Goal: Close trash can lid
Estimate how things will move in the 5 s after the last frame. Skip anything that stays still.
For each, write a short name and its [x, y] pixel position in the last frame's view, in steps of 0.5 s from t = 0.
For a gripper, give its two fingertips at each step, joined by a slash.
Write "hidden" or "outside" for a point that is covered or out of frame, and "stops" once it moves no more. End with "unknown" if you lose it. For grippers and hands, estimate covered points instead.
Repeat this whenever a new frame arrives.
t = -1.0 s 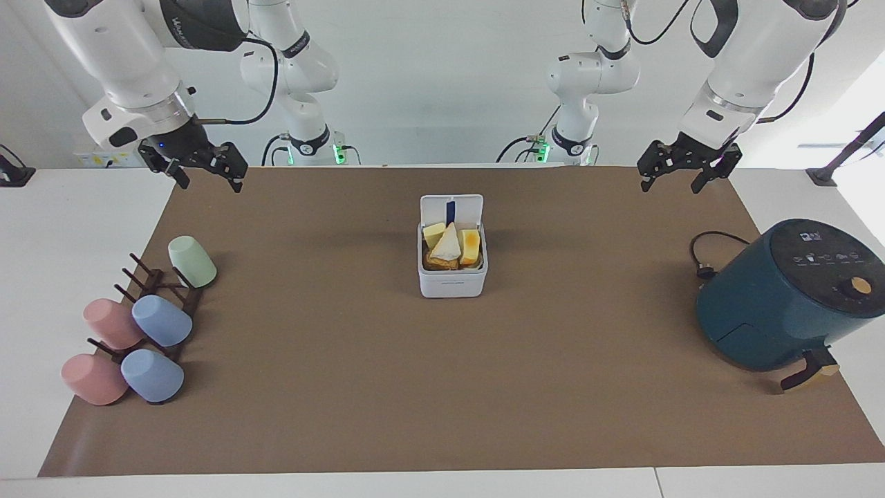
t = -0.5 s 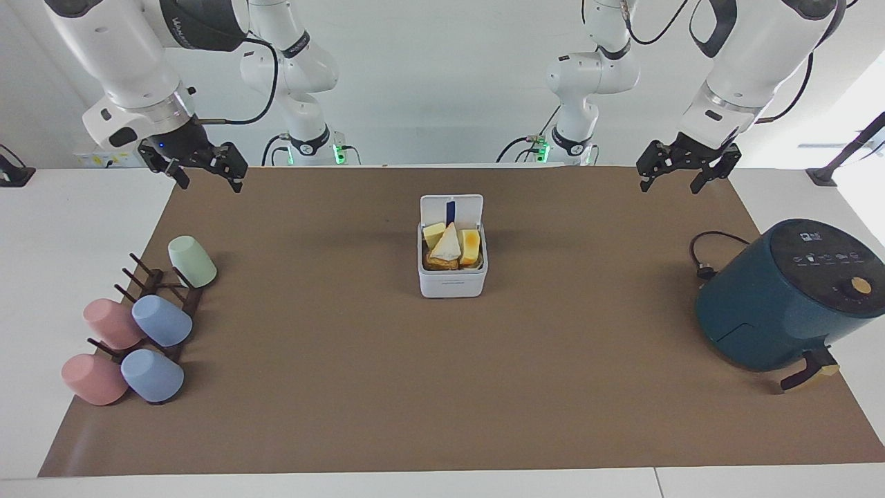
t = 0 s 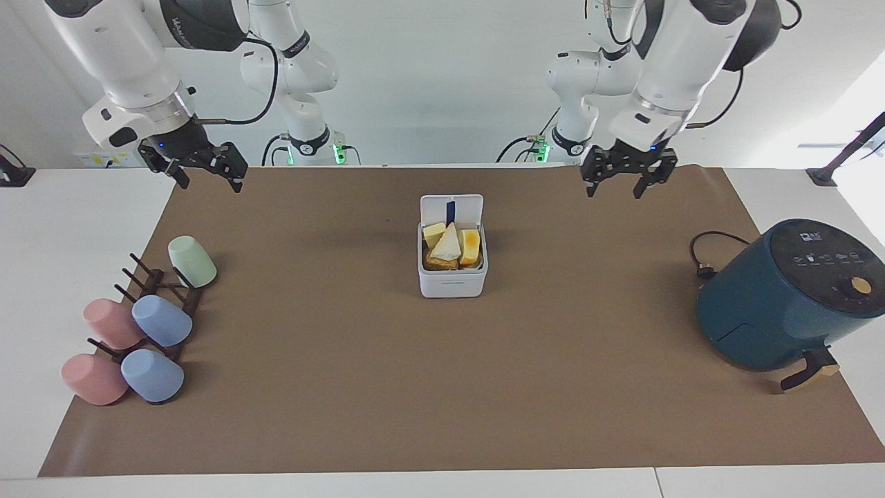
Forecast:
white trash can lid: [451, 210] [451, 210] [451, 211] [452, 219] [452, 231] [452, 239] stops
robot's left gripper: [597, 194]/[641, 195] [497, 177]/[508, 178] [457, 190]/[457, 190] [463, 209]/[463, 209] [462, 233]/[462, 233] [459, 244]/[459, 244] [457, 257]/[458, 257] [458, 260]/[458, 260] [458, 259]/[459, 259] [502, 249]/[503, 249] [628, 223]/[635, 223]

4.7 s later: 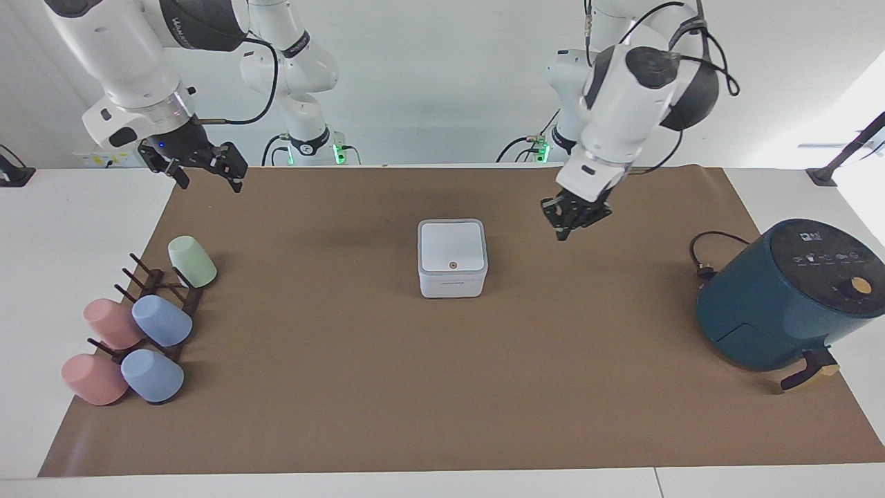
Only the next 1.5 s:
robot's left gripper: [562, 238]/[562, 238] [644, 208]/[668, 209] [648, 177]/[694, 180] [649, 178]/[696, 181]

